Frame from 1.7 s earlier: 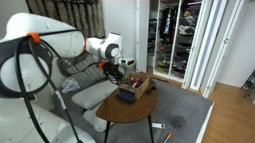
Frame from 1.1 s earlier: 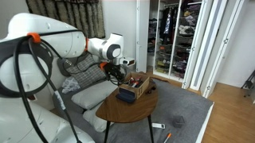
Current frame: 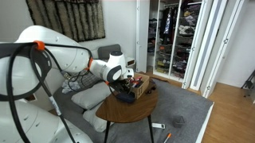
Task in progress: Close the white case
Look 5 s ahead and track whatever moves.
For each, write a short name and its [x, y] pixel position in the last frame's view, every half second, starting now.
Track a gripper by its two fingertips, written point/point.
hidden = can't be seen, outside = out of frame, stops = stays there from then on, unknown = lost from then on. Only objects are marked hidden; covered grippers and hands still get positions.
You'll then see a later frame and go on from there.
gripper: [126, 93]/[121, 90] [125, 90]/[124, 89] [125, 89]/[125, 89] [125, 90]/[125, 89] [125, 90]/[125, 90] [126, 90]/[126, 90] [126, 90]/[126, 90] [122, 93]/[122, 93] [119, 100]/[119, 100] [122, 102]/[122, 102] [123, 102]/[123, 102]

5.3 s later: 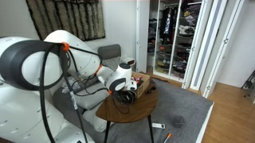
gripper: [122, 101]/[122, 101] [121, 102]/[121, 102] [123, 93]/[123, 93] [126, 87]/[126, 87] [126, 87]/[126, 87] [127, 87]/[127, 87] [126, 87]/[126, 87] [125, 88]/[125, 88] [125, 89]/[125, 89] [123, 92]/[123, 92] [122, 95]/[122, 95]

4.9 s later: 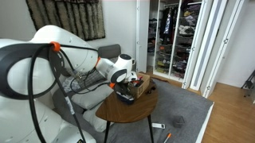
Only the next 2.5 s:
gripper: [122, 94]/[122, 94] [121, 96]/[121, 96] [122, 94]/[122, 94] [120, 91]/[115, 89] [117, 86]/[107, 82] [115, 83]/[105, 79]

